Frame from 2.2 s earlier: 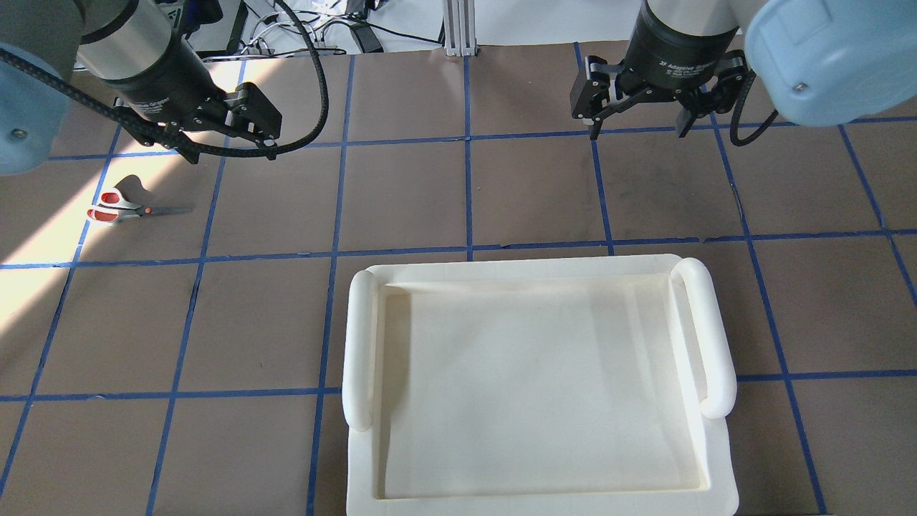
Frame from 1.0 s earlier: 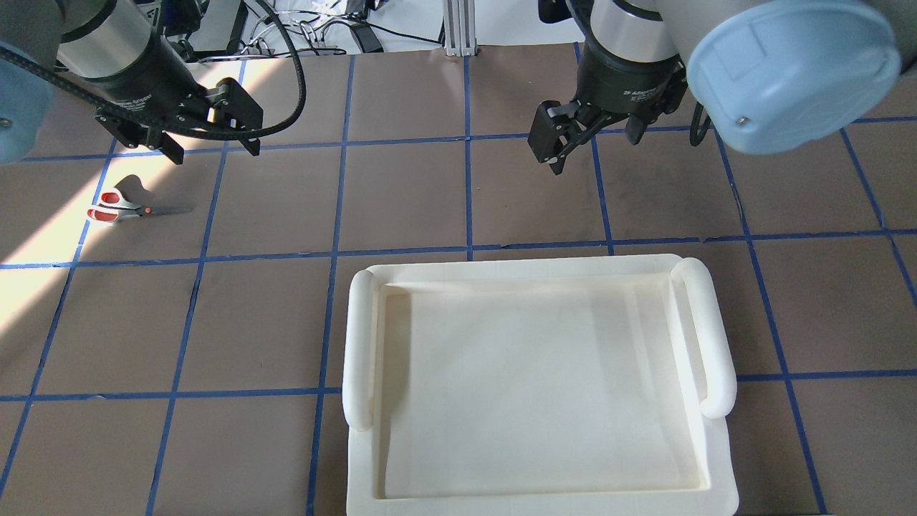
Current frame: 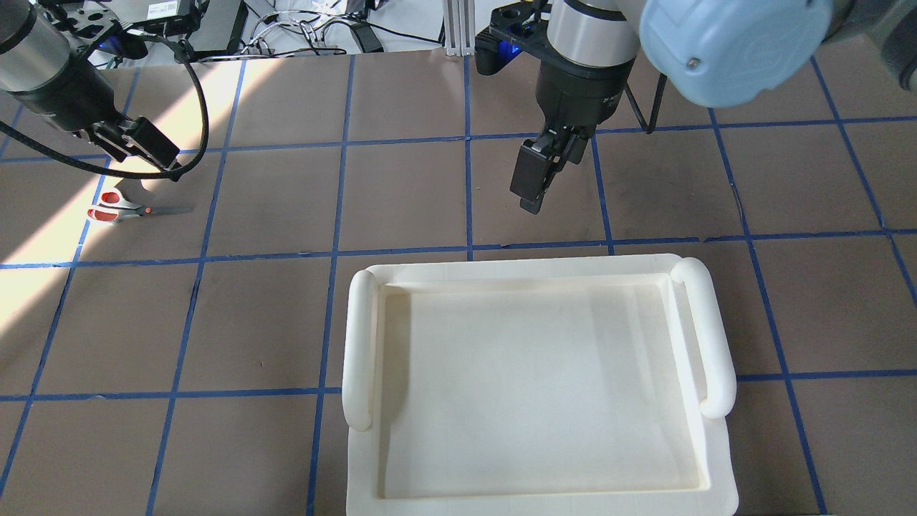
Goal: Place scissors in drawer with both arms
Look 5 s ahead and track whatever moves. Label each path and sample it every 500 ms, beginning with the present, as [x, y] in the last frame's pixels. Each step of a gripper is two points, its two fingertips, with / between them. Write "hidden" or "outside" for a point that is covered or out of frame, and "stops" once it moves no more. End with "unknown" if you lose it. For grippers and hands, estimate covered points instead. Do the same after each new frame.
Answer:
orange-handled scissors: [133, 209] [133, 209] [133, 209] [133, 209] [133, 209] [133, 209] [133, 209] [133, 209] [130, 206] [128, 204] [139, 177]
robot's left gripper: [128, 158]/[179, 176] [114, 157]/[145, 189] [109, 166]/[124, 205] [119, 176]/[121, 217] [127, 187]/[122, 227] [135, 193]/[126, 232] [142, 194]/[132, 234] [143, 197]/[132, 234] [141, 209]/[136, 225] [139, 201]/[134, 217] [150, 171]/[144, 188]
robot's right gripper: [531, 207]/[570, 162] [532, 214]/[546, 167] [524, 209]/[528, 171] [521, 232]/[517, 199] [512, 260]/[511, 229] [504, 269]/[501, 237] [512, 274]/[506, 243] [514, 281]/[508, 252] [516, 287]/[510, 260] [516, 290]/[510, 264] [516, 292]/[511, 270]

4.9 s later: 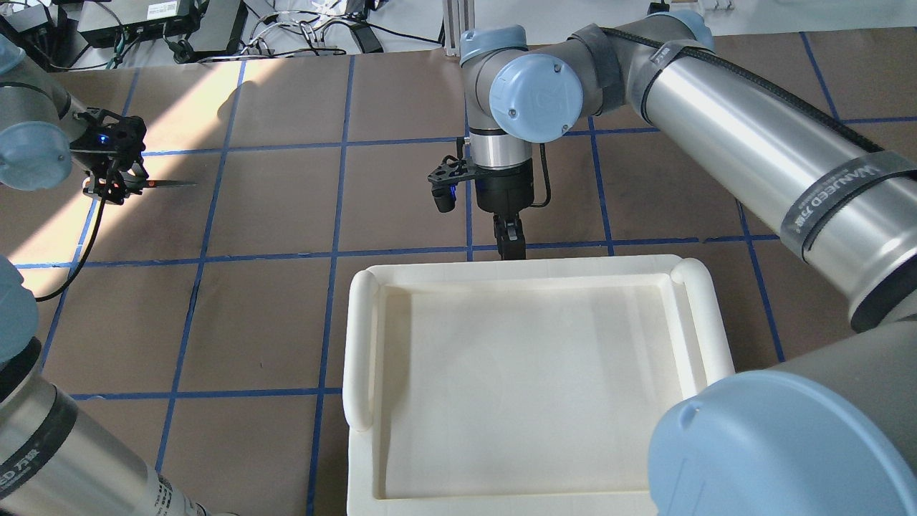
orange-handled scissors: [135, 182] [161, 157] [199, 145] [228, 143] [261, 146] [292, 150] [307, 155] [309, 157] [327, 165] [372, 193] [417, 222]
wooden drawer with white handle: hidden hidden [506, 309] [503, 290] [503, 272] [503, 256] [503, 248] stops
robot's left gripper: [147, 177]/[141, 194] [175, 148]/[167, 165] [210, 140]/[202, 158] [240, 139]/[232, 158] [274, 141]/[268, 160] [303, 147]/[300, 167] [315, 152]/[312, 171] [315, 154]/[312, 174] [338, 161]/[336, 180] [408, 188]/[409, 209] [447, 219]/[449, 241]
robot's right gripper: [516, 293]/[511, 270] [514, 285]/[509, 264] [507, 262]/[503, 241] [505, 236]/[501, 217] [500, 215]/[497, 196] [501, 200]/[497, 180] [500, 192]/[496, 173] [506, 176]/[503, 145] [539, 137]/[545, 89] [609, 142]/[645, 94] [643, 148]/[714, 115]

